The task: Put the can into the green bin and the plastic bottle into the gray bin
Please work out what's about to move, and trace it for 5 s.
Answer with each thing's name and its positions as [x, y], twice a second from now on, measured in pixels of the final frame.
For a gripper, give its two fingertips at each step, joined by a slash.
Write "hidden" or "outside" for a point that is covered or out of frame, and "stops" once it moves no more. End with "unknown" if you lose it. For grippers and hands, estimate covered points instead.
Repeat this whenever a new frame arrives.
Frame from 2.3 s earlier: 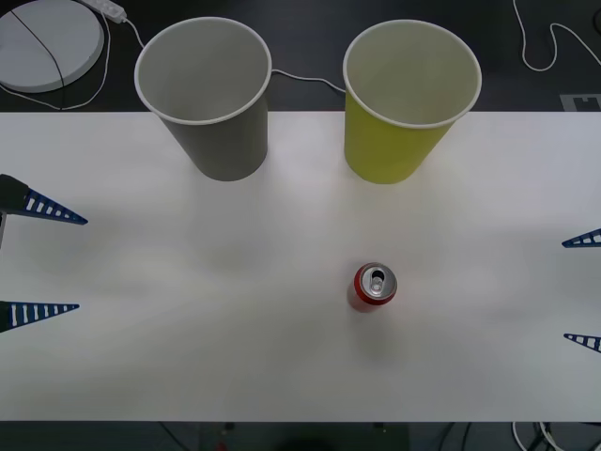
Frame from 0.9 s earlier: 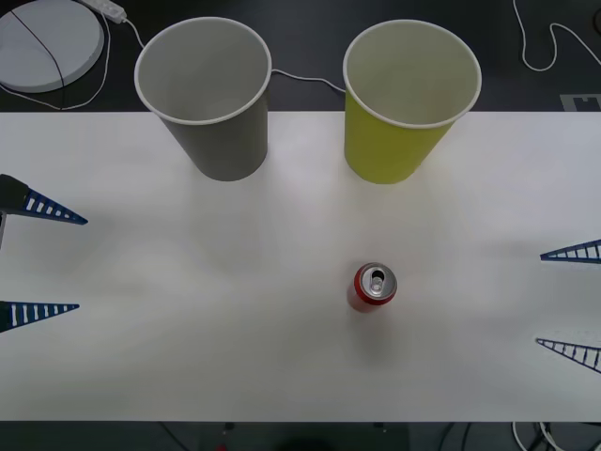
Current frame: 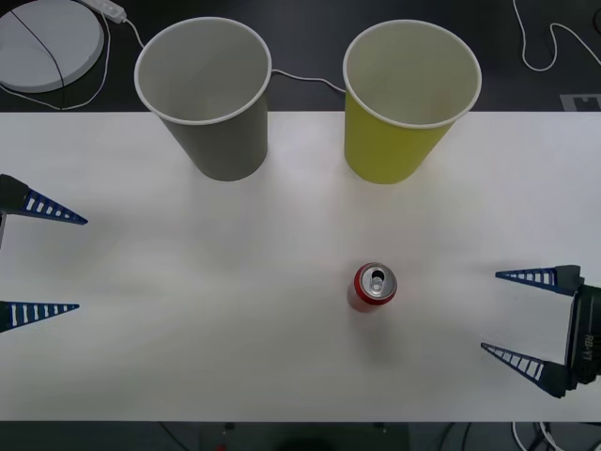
red soda can: [373, 288] [373, 288] [373, 288] [373, 288] [373, 288] [373, 288] [372, 288] [369, 290] [376, 288] [399, 287] [437, 278]
robot's right gripper: [485, 345]/[498, 279] [446, 352]/[461, 290] [411, 345]/[431, 287] [384, 335]/[406, 278] [363, 324]/[388, 270] [344, 318]/[370, 265] [339, 314]/[363, 265] [346, 295]/[352, 282] [353, 296]/[358, 283] [374, 303]/[380, 288] [408, 291]/[414, 276]

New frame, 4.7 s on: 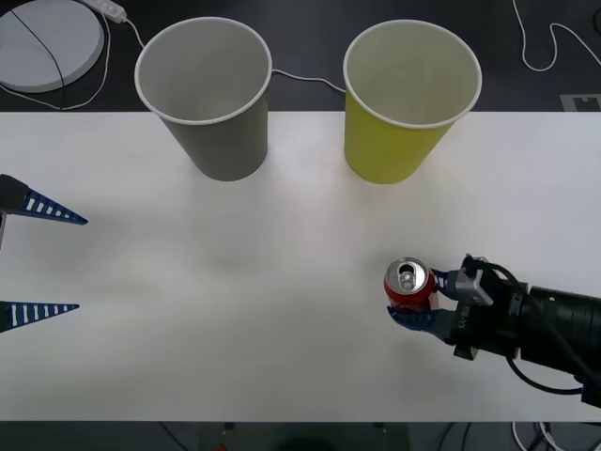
red soda can: [410, 287] [461, 270] [545, 225] [592, 155] [555, 102] [513, 50] [462, 20] [435, 18] hidden hidden hidden
robot's right gripper: [390, 301]/[396, 286] [435, 281]/[442, 267] [517, 239]/[526, 227] [569, 171]/[579, 160] [546, 109]/[556, 97] [491, 64]/[501, 52] [441, 36]/[451, 23] [416, 38]/[426, 25] [408, 57]/[442, 3] [443, 67]/[475, 7] [486, 119]/[511, 51]

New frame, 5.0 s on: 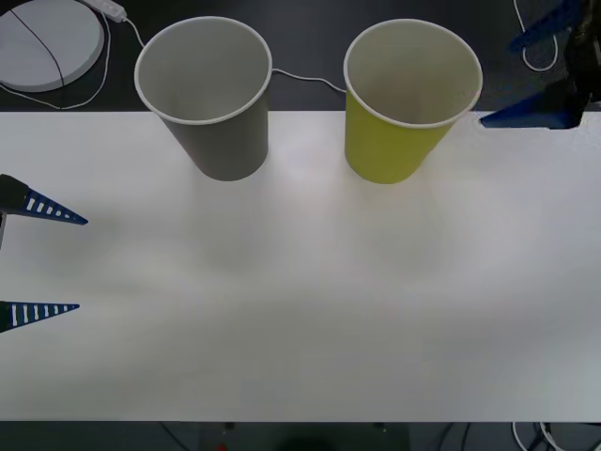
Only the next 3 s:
robot's right gripper: [486, 119]/[511, 51] [533, 200]/[536, 122] [540, 267]/[535, 185] [545, 302]/[543, 218] [549, 330]/[548, 247] [540, 335]/[542, 253] [532, 326]/[533, 244]

